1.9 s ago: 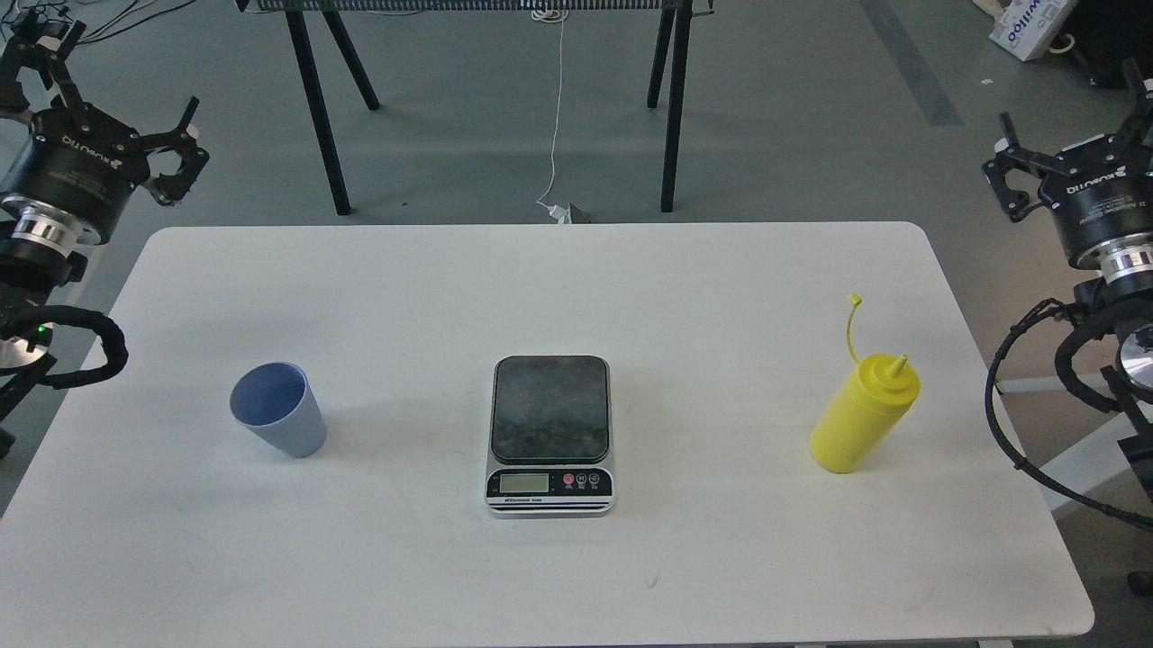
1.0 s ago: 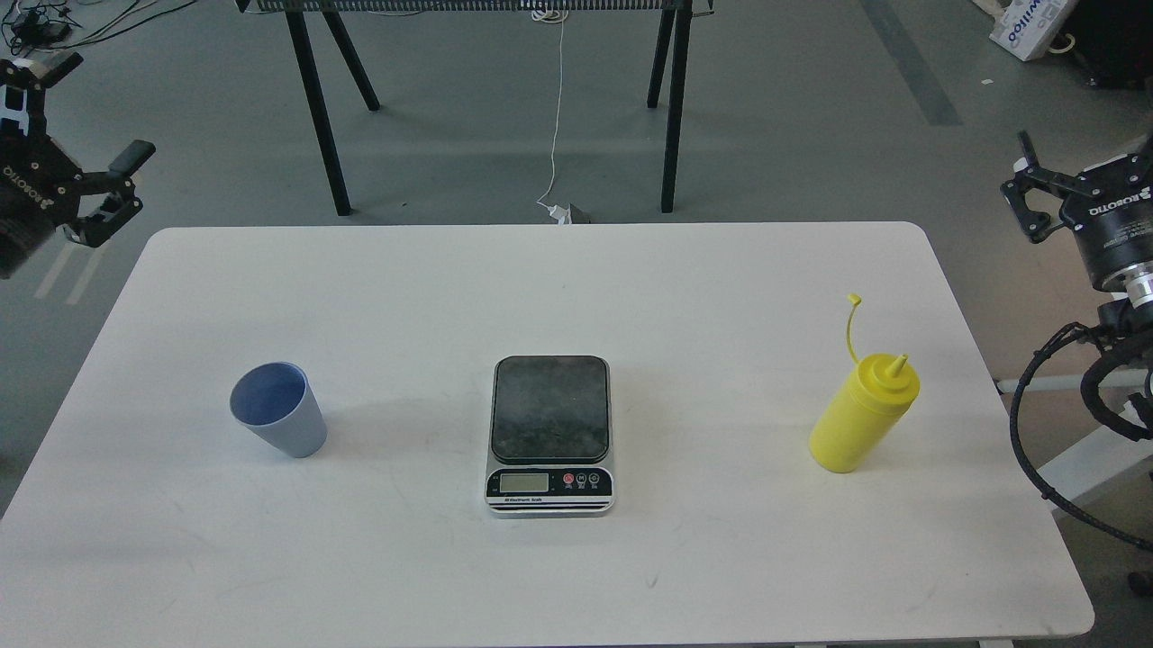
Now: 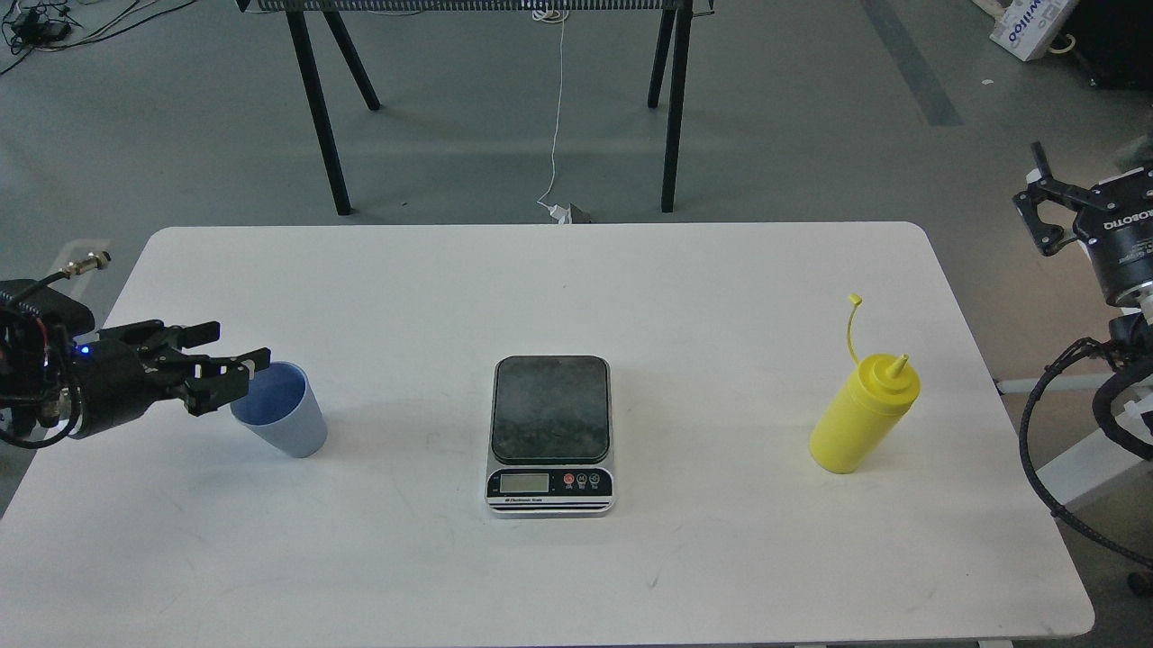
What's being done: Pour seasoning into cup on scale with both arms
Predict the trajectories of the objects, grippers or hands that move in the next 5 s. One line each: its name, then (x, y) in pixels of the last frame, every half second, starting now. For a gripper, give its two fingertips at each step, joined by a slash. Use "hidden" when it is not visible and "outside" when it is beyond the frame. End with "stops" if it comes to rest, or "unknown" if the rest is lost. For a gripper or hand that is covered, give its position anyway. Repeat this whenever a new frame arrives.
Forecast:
blue plastic cup: (279, 409) (350, 368) (421, 328) (535, 342) (544, 369) stops
yellow squeeze bottle: (865, 412) (865, 412) (865, 412) (865, 412) (865, 412) (865, 412) (865, 412) (865, 412) (864, 410) (857, 400) (870, 320)
robot's left gripper: (274, 377)/(238, 355) (267, 391)/(264, 390) (343, 289)/(342, 288) (542, 326)/(539, 321) (554, 370)/(527, 329) (604, 177)/(557, 170) outside/(403, 16) outside/(361, 40) outside/(339, 33) outside/(311, 28) outside/(299, 18)
robot's right gripper: outside/(1050, 139) outside/(1052, 138) outside/(1075, 146) outside/(1136, 143) outside/(1135, 138) outside/(1124, 225) (1103, 430)/(1000, 450) (909, 468)/(829, 478) (901, 425)/(824, 434) (884, 380)/(826, 387) (878, 296)/(853, 302)

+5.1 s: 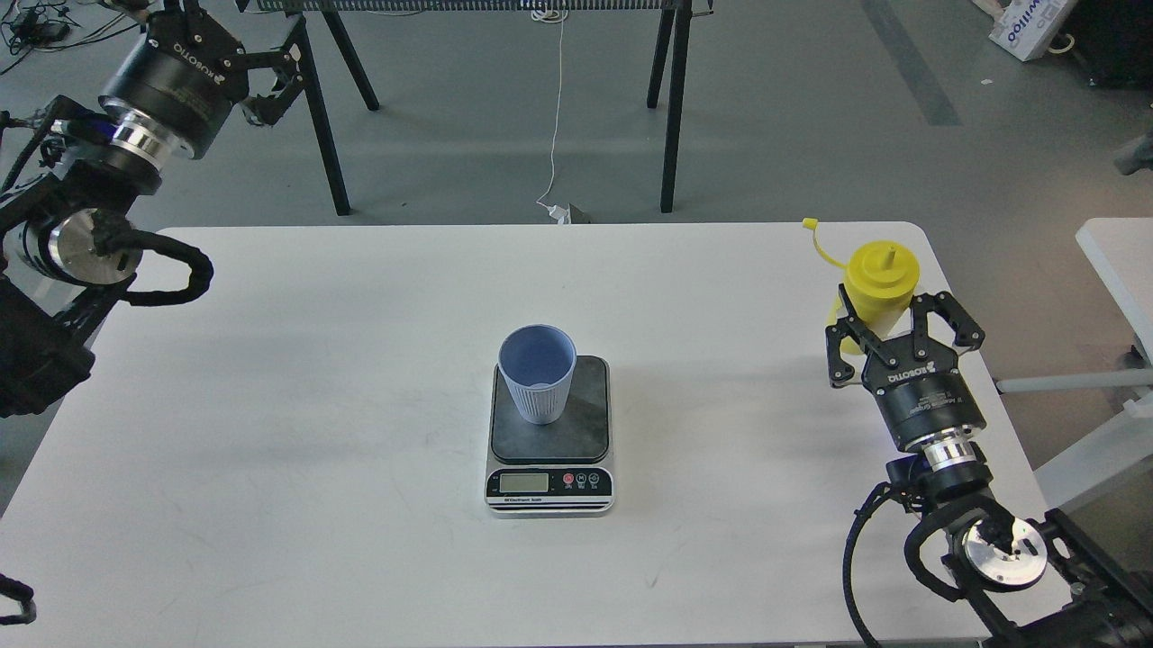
yellow squeeze bottle: (874, 297) (759, 94) (651, 104) (524, 185) (525, 208) (577, 132) (811, 84) (890, 231) (875, 330) (869, 371) (863, 405)
robot's left gripper: outside/(296, 14) outside/(286, 70) outside/(271, 62) outside/(262, 65) outside/(257, 62) outside/(239, 58) outside/(246, 49) outside/(243, 54) outside/(241, 56) outside/(251, 56) outside/(237, 44)
robot's right gripper: (889, 234)/(864, 244) (737, 62)/(730, 85) (583, 129)/(596, 137) (505, 212)/(518, 207) (510, 237)/(522, 231) (548, 142)/(562, 145) (803, 59)/(796, 81) (892, 232)/(868, 248) (873, 322)/(839, 331) (890, 365)/(819, 384) (940, 396)/(860, 424)

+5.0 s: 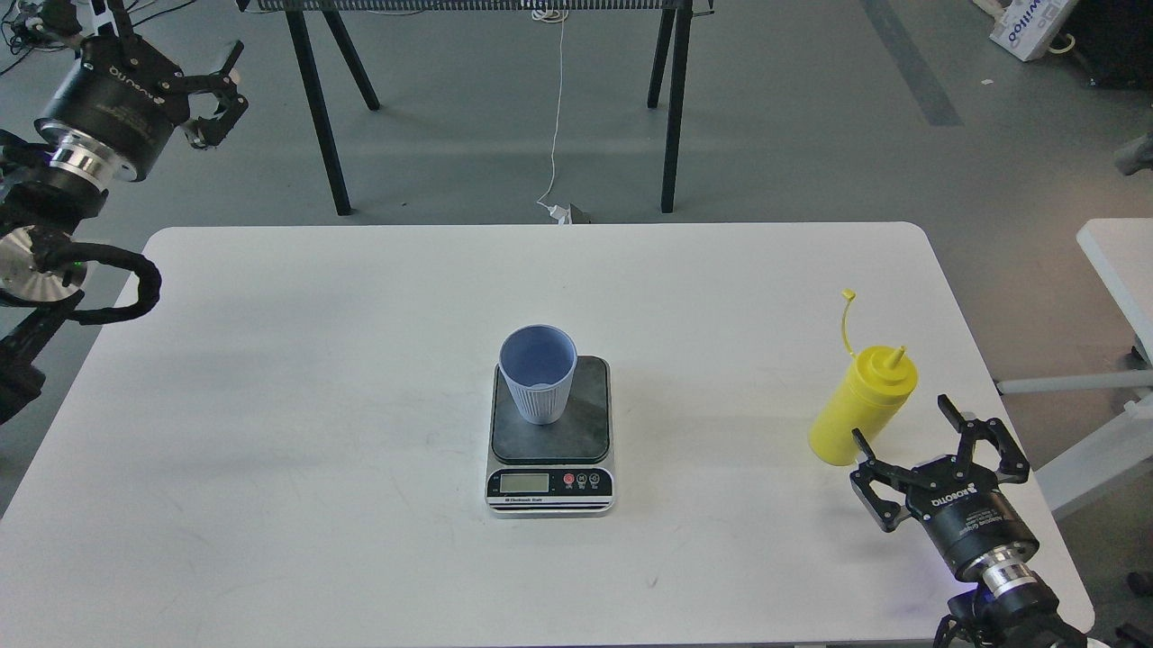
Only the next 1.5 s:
robot's left gripper: outside/(236, 43) outside/(235, 38) outside unknown
robot's right gripper: (943, 398)/(863, 427) (1098, 355)/(1012, 408) outside unknown

